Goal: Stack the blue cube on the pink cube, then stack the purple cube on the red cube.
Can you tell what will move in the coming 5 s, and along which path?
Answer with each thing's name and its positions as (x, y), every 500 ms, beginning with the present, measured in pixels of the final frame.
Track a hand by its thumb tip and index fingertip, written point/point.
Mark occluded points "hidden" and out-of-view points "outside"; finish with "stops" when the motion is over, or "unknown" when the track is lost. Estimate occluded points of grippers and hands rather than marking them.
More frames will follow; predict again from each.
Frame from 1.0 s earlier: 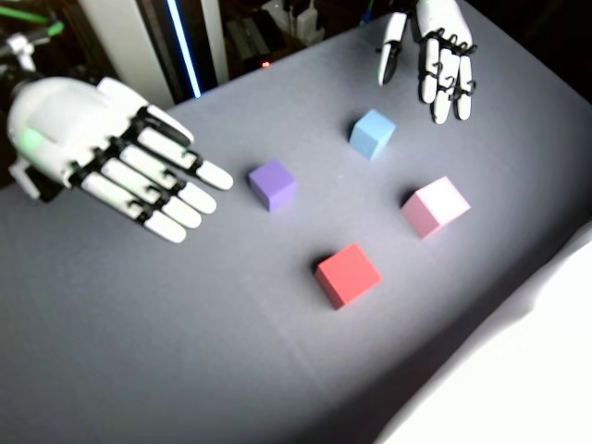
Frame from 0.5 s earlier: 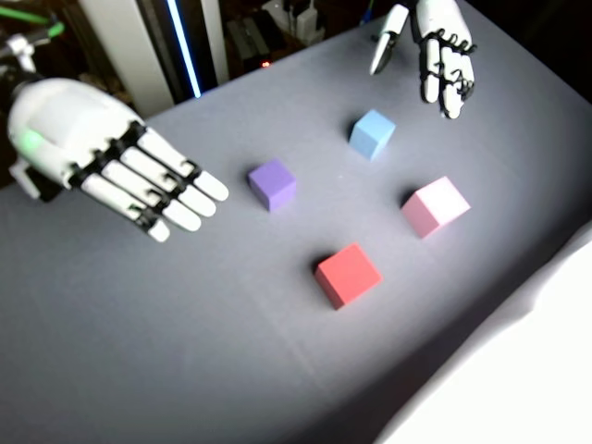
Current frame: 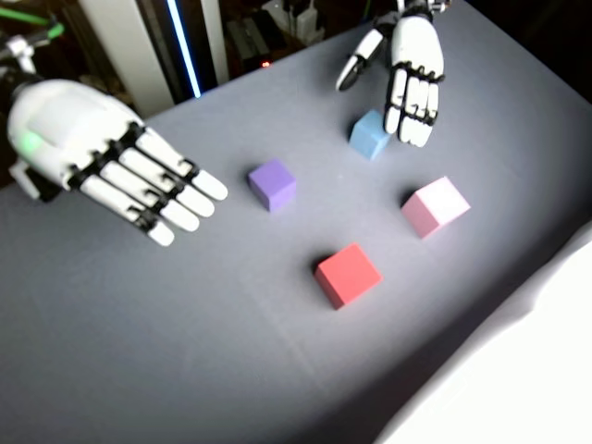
light blue cube: (372, 134) (371, 130) (373, 128) (402, 137) (431, 156) (450, 178) (454, 185) (456, 189) stops
left robot hand: (176, 161)/(224, 195) (176, 162)/(223, 197) (176, 163)/(221, 198) (175, 164)/(221, 201) (175, 165)/(220, 203) (174, 166)/(221, 204) (183, 164)/(229, 199) (195, 162)/(240, 191) (207, 159)/(250, 184) (240, 175)/(290, 192) (256, 177)/(314, 203)
right robot hand: (339, 88)/(390, 131) (347, 112)/(378, 147) (354, 121)/(378, 153) (381, 130)/(409, 162) (407, 150)/(440, 182) (424, 172)/(460, 205) (420, 154)/(469, 181) (411, 126)/(476, 144) (402, 97)/(483, 107) (395, 83)/(447, 91) (399, 79)/(454, 87)

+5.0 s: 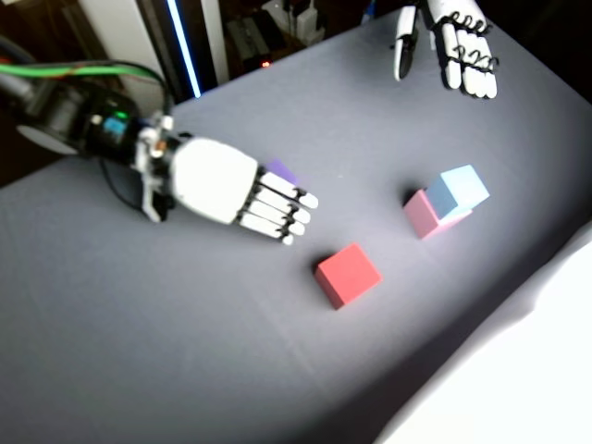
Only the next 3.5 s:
purple cube: (272, 184) (279, 184) (307, 199) (348, 235) (357, 260) (359, 271) stops
left robot hand: (256, 177)/(314, 203) (263, 174)/(310, 202) (290, 186)/(333, 217) (328, 219)/(376, 257) (339, 242)/(395, 280) (344, 245)/(419, 277) (322, 208)/(411, 231) (238, 142)/(289, 175)
right robot hand: (399, 79)/(454, 87) (399, 80)/(454, 90) (395, 83)/(449, 96) (386, 87)/(439, 105) (380, 88)/(432, 108) (379, 86)/(430, 106) (378, 83)/(430, 102) (388, 65)/(451, 76)

